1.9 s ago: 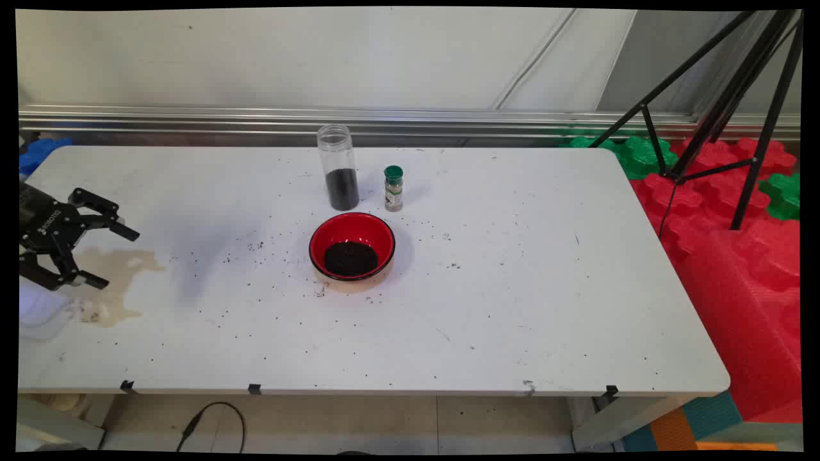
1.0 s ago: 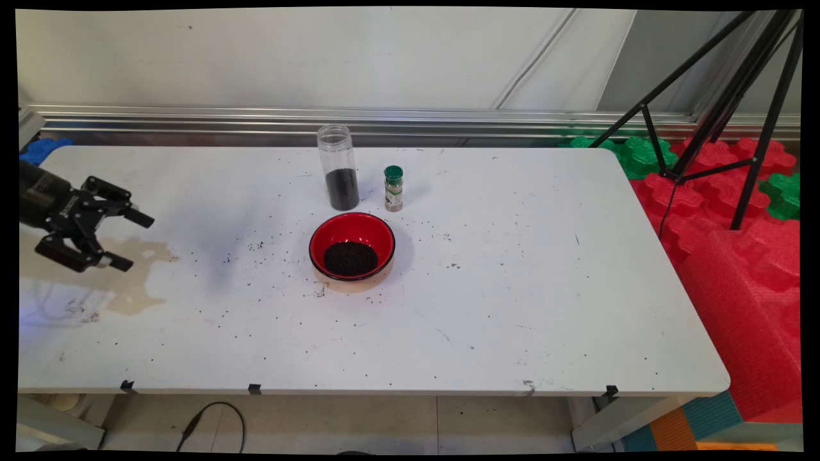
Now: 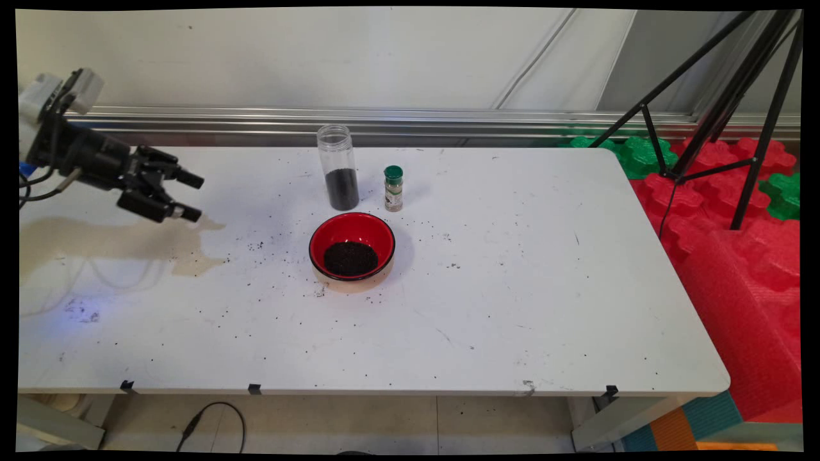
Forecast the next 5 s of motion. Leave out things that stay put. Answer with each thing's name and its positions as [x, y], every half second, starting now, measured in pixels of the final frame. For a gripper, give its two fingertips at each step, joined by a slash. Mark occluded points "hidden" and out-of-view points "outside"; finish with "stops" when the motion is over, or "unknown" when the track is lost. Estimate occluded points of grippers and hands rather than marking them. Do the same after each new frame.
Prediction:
robot gripper: [202, 183]/[200, 216] [237, 159]/[241, 189] [266, 150]/[272, 180] [295, 141]/[302, 172] [316, 142]/[320, 173] [330, 145]/[335, 177] [338, 147]/[345, 179] [342, 149]/[349, 181] [351, 156]/[353, 180] [355, 156]/[357, 177] [356, 149]/[358, 173]

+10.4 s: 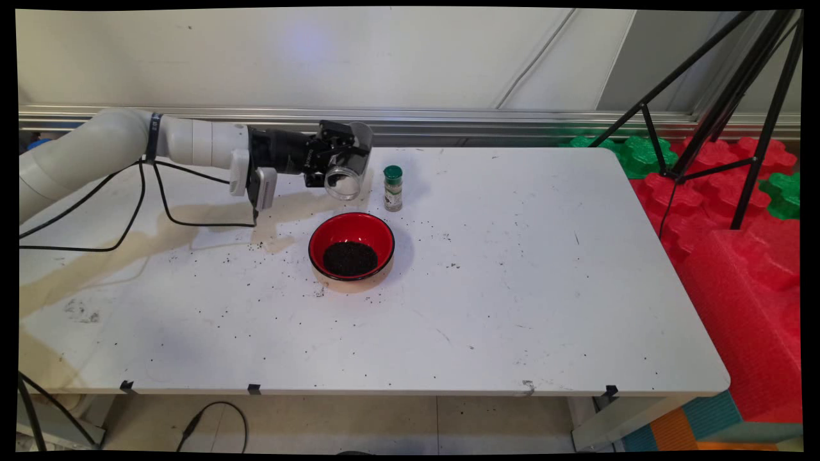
robot gripper: [368, 152]/[361, 169] [369, 153]/[363, 168] [371, 153]/[365, 166] [372, 154]/[368, 165] [373, 155]/[369, 164] [374, 157]/[371, 164] [376, 159]/[372, 162] stops

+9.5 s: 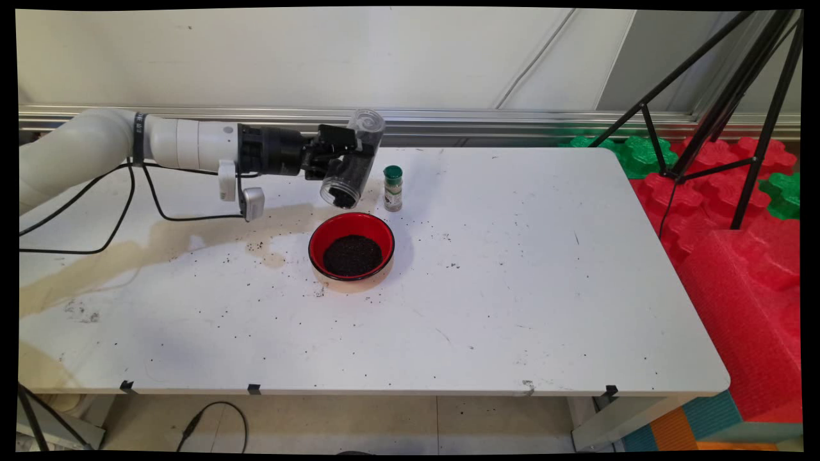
clear jar of black grains: [354, 159] [348, 153] [340, 145] [329, 132] [318, 120] [308, 113] [299, 107] [290, 108] [283, 121] [278, 134] [281, 145]
robot gripper: [372, 154]/[366, 164] [366, 146]/[361, 160] [359, 129]/[351, 155] [349, 116]/[344, 147] [338, 103]/[337, 138] [328, 103]/[328, 132] [318, 105]/[320, 127] [308, 110]/[313, 127] [299, 121]/[304, 139] [294, 131]/[299, 150] [296, 140]/[301, 158]

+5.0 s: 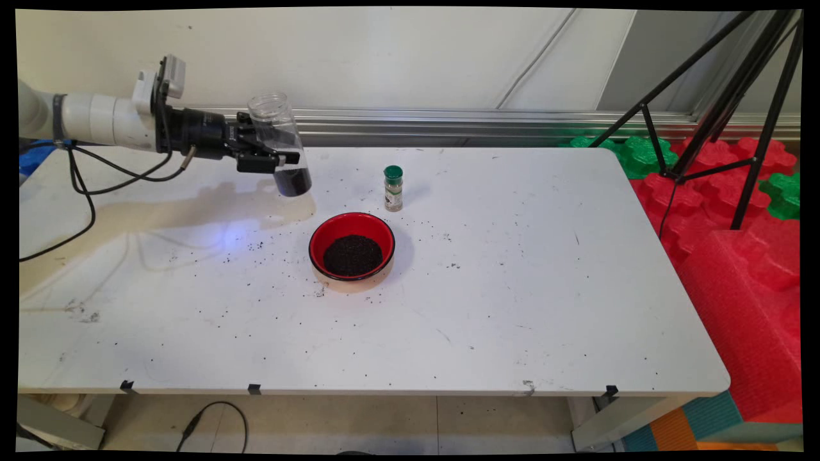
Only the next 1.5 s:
clear jar of black grains: [281, 145] [294, 154] [305, 162] [313, 168]
robot gripper: [296, 140]/[301, 158] [307, 148]/[312, 167] [316, 155]/[322, 174] [323, 160]/[329, 179]

